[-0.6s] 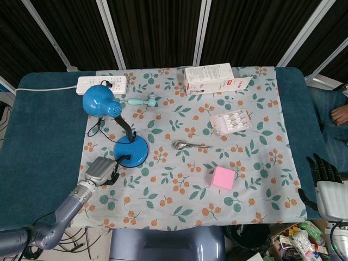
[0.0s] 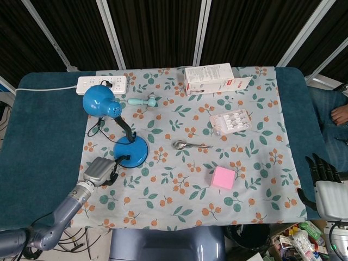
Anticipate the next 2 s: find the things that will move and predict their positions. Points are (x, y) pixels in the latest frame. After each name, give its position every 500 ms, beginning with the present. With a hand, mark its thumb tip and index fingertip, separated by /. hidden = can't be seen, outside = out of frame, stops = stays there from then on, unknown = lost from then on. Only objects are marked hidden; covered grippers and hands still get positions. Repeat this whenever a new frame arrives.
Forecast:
left robot hand: (117, 175)/(129, 158) (117, 175)/(129, 158) (117, 174)/(129, 158) (103, 173)/(112, 153) (68, 173)/(69, 142)

